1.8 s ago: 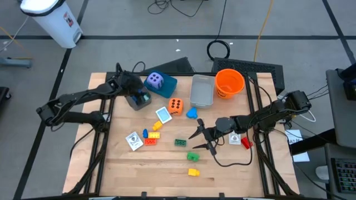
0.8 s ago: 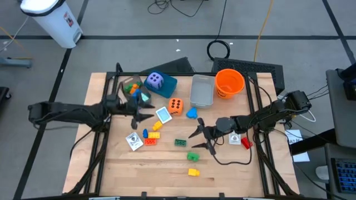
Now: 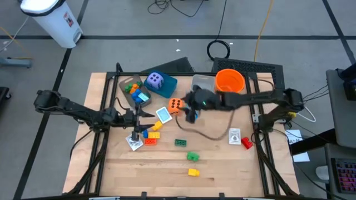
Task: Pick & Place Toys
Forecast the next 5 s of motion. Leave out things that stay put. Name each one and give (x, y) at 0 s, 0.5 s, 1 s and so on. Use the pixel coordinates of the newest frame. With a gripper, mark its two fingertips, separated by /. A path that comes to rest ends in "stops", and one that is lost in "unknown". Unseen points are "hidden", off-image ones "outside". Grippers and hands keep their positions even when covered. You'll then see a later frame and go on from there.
robot's left gripper: (155, 116)/(155, 125) (155, 118)/(155, 126) (156, 118)/(155, 127) (156, 119)/(155, 127) (156, 116)/(156, 124) (152, 105)/(155, 111) stops
robot's right gripper: (179, 108)/(181, 100) (177, 99)/(179, 93) (172, 105)/(173, 97) (171, 106)/(171, 98) (170, 106)/(171, 98) (171, 105)/(171, 98) (172, 108)/(174, 95) (173, 109)/(175, 95) (174, 108)/(176, 95) (173, 103)/(176, 90) (174, 102)/(178, 89)

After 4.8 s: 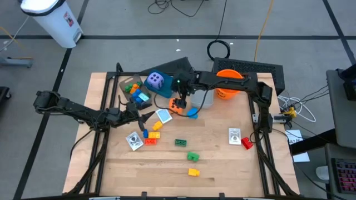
robot's right gripper: (174, 101)/(178, 88) (177, 103)/(180, 91) (172, 101)/(175, 88) (175, 102)/(178, 88) (174, 106)/(176, 93) (176, 108)/(178, 96) (176, 107)/(178, 95) (176, 109)/(178, 97) (176, 111)/(178, 99) (176, 113)/(178, 102) (178, 113)/(179, 105)

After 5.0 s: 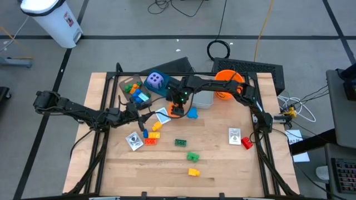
orange die: (175, 109) (179, 110) (169, 97) (165, 85) (166, 83) (167, 84) (167, 85) (167, 85) (168, 84) (167, 86) (167, 87)
robot's right gripper: (178, 113)/(179, 105) (179, 111)/(180, 103) (172, 100)/(173, 91) (167, 85)/(169, 77) (167, 84)/(170, 76) (167, 86)/(170, 79) (167, 86)/(170, 79) (170, 85)/(173, 78) (170, 84)/(173, 77) (169, 85)/(173, 76) (167, 88)/(170, 77)

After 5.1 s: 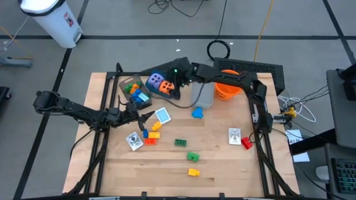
robot's right gripper: (168, 92)/(170, 82) (171, 115)/(170, 103) (195, 122)/(194, 109) (208, 130)/(206, 117) (208, 133)/(206, 120) (209, 133)/(211, 121) (234, 138)/(238, 127) (244, 141)/(251, 132) (243, 145)/(251, 136) (246, 147)/(253, 139) (247, 147)/(250, 142)

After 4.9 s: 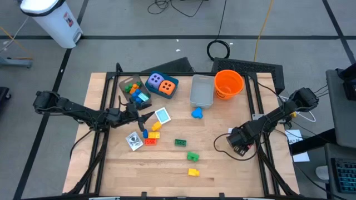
red toy block: (246, 143) (240, 146) (230, 155) (220, 164) (212, 171) (212, 171) (212, 171) (212, 172) (207, 169) (202, 164) (198, 154)
robot's left gripper: (152, 105)/(155, 112) (152, 105)/(155, 112) (152, 105)/(155, 111) (152, 105)/(155, 111) (155, 111)/(156, 117) (154, 129)/(152, 137) (173, 143)/(172, 153) (180, 147)/(179, 156) (180, 147)/(179, 156) (188, 141)/(188, 151) (195, 137)/(195, 146)
robot's right gripper: (246, 146)/(250, 141) (242, 150)/(244, 147) (231, 149)/(232, 149) (221, 155)/(220, 154) (210, 164)/(208, 158) (214, 177)/(208, 168) (215, 173)/(210, 164) (216, 173)/(212, 167) (213, 175)/(210, 170) (203, 163)/(201, 158) (195, 143)/(194, 138)

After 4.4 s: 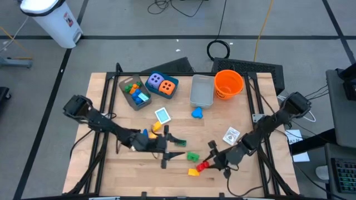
red toy block: (202, 166) (199, 156) (195, 145) (192, 135) (192, 133) (192, 132) (190, 131) (166, 112) (142, 98) (134, 94) hidden
robot's left gripper: (186, 143)/(185, 153) (195, 139)/(195, 148) (193, 130)/(194, 139) (193, 129)/(193, 138) (192, 128)/(192, 136) (191, 129)/(192, 134) (191, 129)/(191, 134) (172, 111)/(173, 116) (140, 95)/(143, 99) (135, 92)/(138, 94) (128, 85)/(132, 86)
robot's right gripper: (205, 167)/(203, 162) (196, 146)/(195, 141) (192, 138)/(191, 133) (191, 137)/(190, 132) (191, 136)/(190, 131) (191, 135)/(191, 130) (191, 137)/(191, 129) (195, 135)/(195, 127) stops

